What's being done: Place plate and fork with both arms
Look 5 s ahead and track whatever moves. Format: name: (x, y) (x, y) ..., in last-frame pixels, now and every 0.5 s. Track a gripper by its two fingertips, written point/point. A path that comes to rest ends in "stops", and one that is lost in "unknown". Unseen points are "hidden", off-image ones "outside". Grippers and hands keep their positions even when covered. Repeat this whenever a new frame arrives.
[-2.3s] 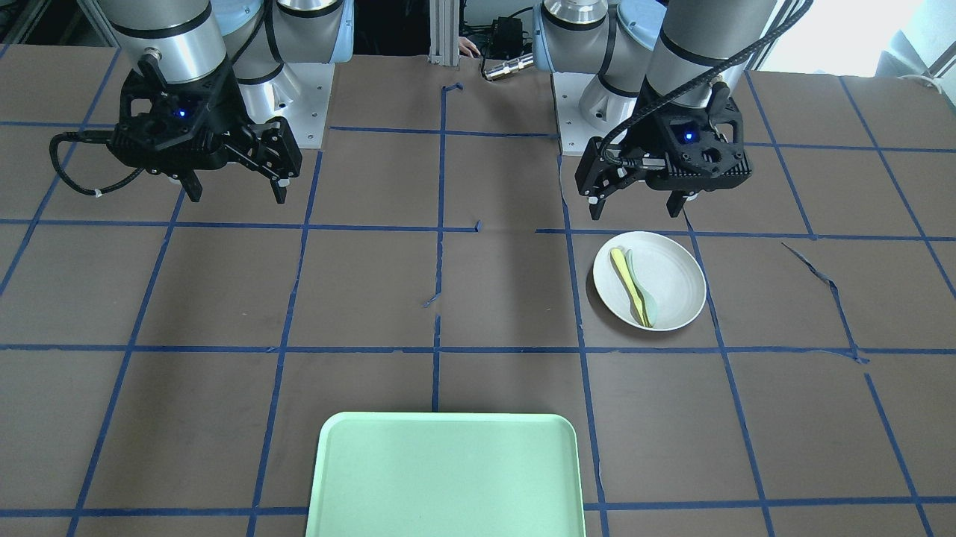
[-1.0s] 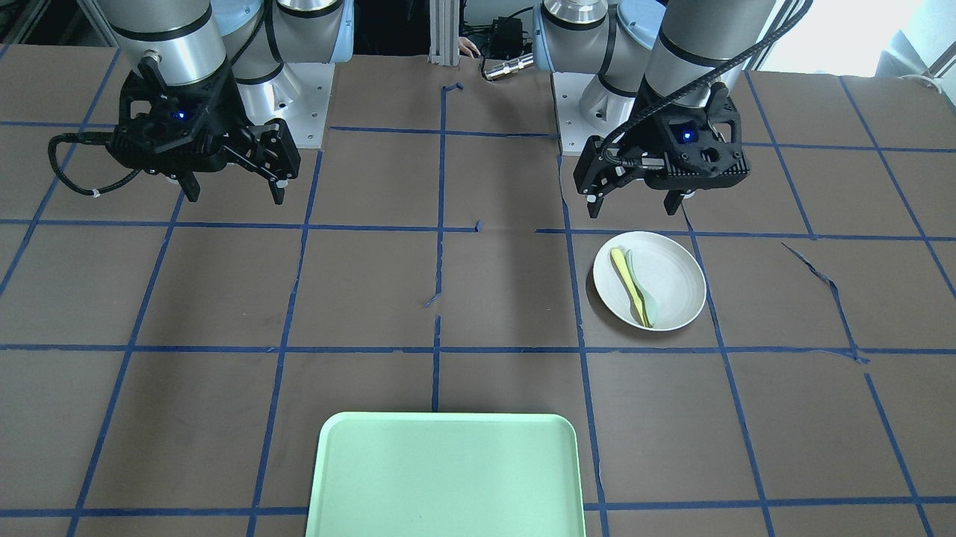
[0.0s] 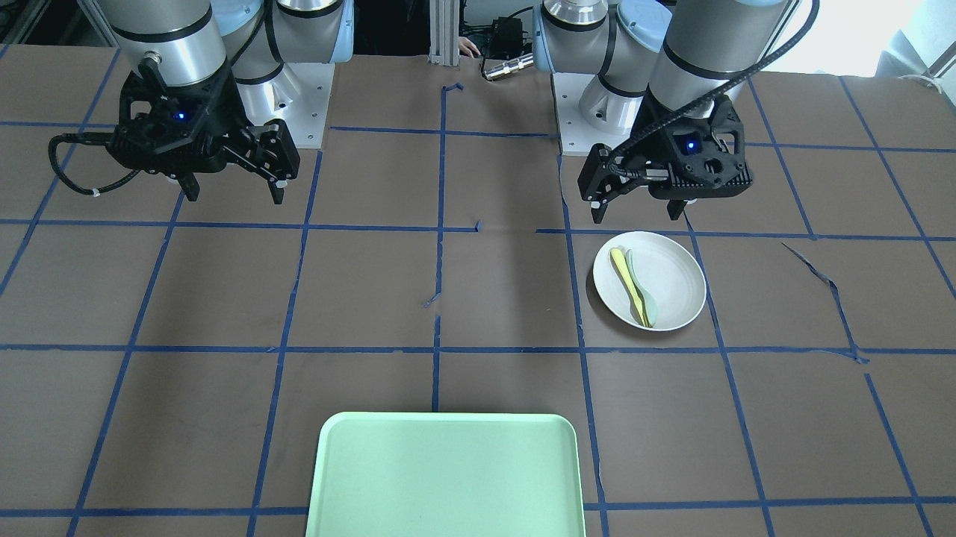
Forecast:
white round plate: (650, 280) (650, 280) (650, 280) (649, 284) (646, 295) (643, 307) (580, 355) (505, 411) (461, 451) (463, 469) (461, 483)
yellow plastic fork: (629, 286) (629, 286) (629, 286) (629, 290) (627, 303) (626, 316) (564, 363) (490, 418) (445, 458) (446, 479) (446, 493)
pale green spoon: (641, 288) (641, 288) (641, 288) (641, 291) (641, 303) (641, 314) (579, 362) (506, 416) (462, 457) (463, 477) (462, 492)
robot's left gripper: (669, 216)/(600, 220) (728, 251)/(671, 257) (723, 274)/(682, 280) (712, 281)/(680, 287) (697, 285)/(691, 286) (695, 298)/(690, 298) (635, 342)/(633, 342) (563, 417)/(561, 417) (519, 462)/(517, 461) (523, 483)/(521, 482) (525, 500)/(522, 499)

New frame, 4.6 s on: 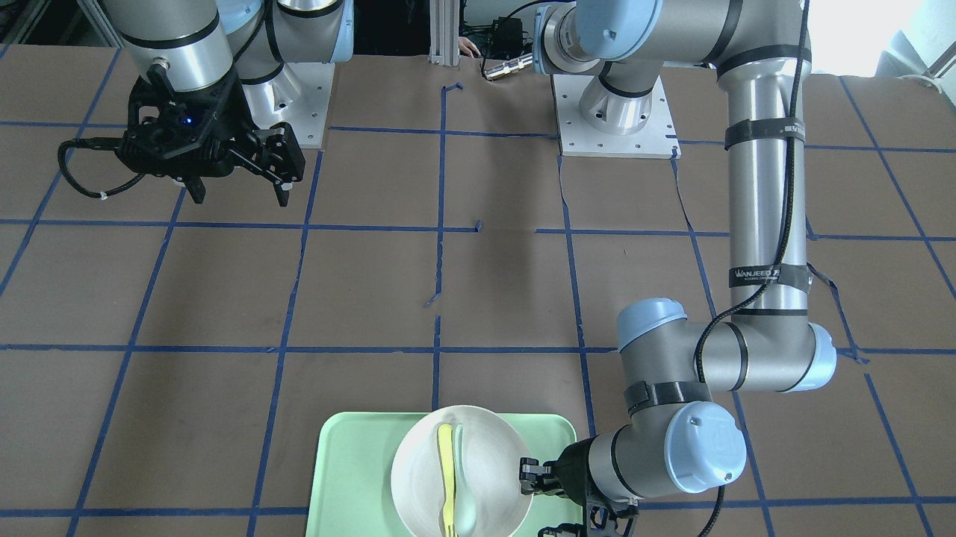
white round plate: (463, 473) (461, 486) (459, 494) stops
yellow plastic fork: (447, 483) (446, 496) (444, 504) stops
pale green spoon: (463, 482) (462, 495) (459, 503) stops
robot's left gripper: (524, 488)/(521, 487) (525, 502)/(522, 502) (522, 508)/(519, 508) (539, 514)/(508, 508) (610, 426)/(548, 419) (640, 259)/(569, 258) (641, 185)/(572, 189) (634, 188)/(567, 191) stops
robot's right gripper: (283, 202)/(206, 199) (283, 202)/(206, 199) (283, 202)/(206, 199) (283, 202)/(206, 199) (283, 202)/(206, 199) (283, 202)/(206, 199) (282, 202)/(205, 199) (282, 202)/(205, 200) (284, 206)/(207, 204) (292, 252)/(212, 252) (332, 380)/(253, 382)

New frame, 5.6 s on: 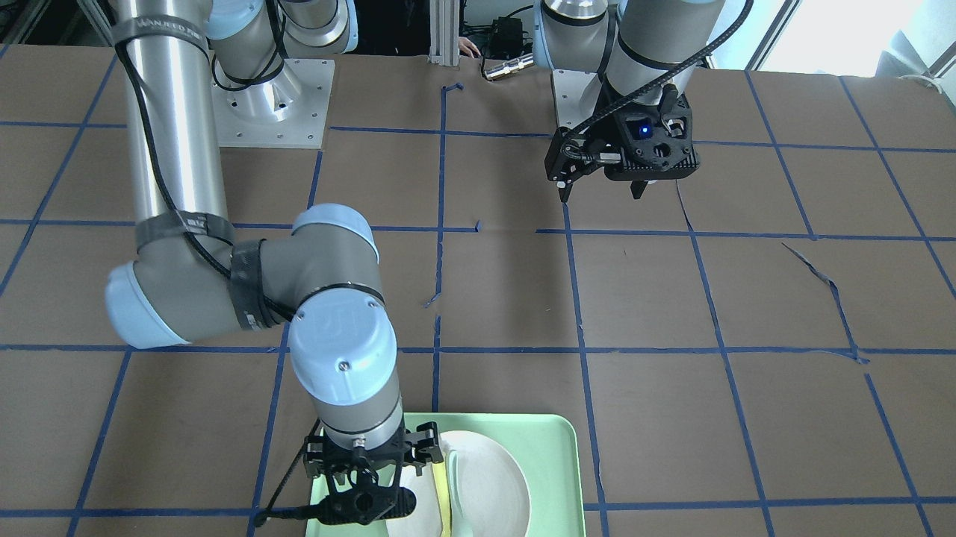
robot's right gripper: (422, 472)/(354, 480) (438, 488)/(401, 492) (440, 496)/(407, 499) (440, 498)/(409, 501) (441, 497)/(411, 500) (441, 495)/(414, 497) (439, 495)/(416, 497) (433, 493)/(418, 495) (438, 489)/(415, 491) (438, 483)/(415, 485) (444, 477)/(421, 480)

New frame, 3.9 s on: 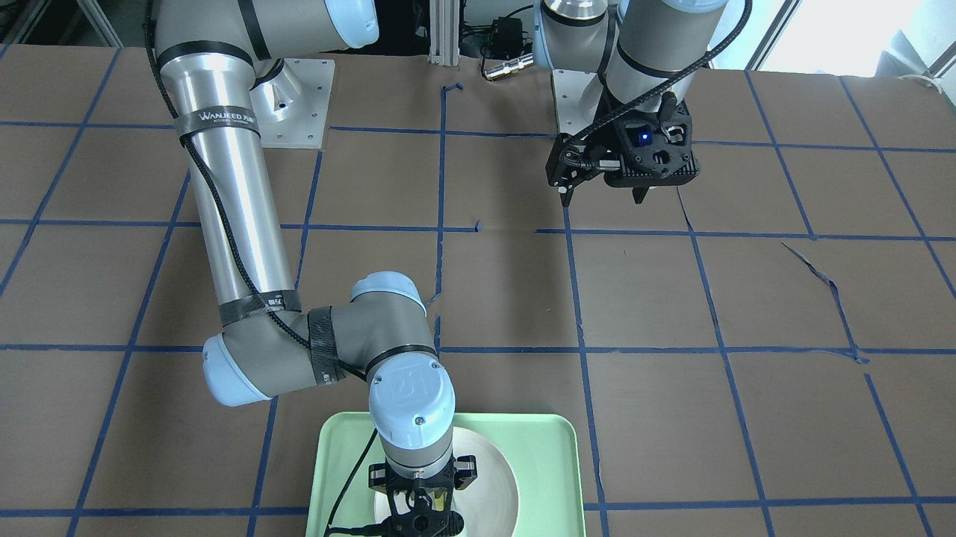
yellow plastic fork: (438, 506) (438, 506) (438, 506) (437, 505) (434, 504) (425, 502) (392, 497) (359, 492) (339, 489) stops
robot's right gripper: (438, 490)/(415, 492) (437, 484)/(414, 486) (443, 478)/(421, 480) (444, 474)/(423, 476) (438, 474)/(424, 475) (424, 479)/(409, 481) (337, 496)/(322, 495) (341, 482)/(327, 482) (355, 469)/(327, 470) (343, 410)/(274, 416) (269, 262)/(188, 262)

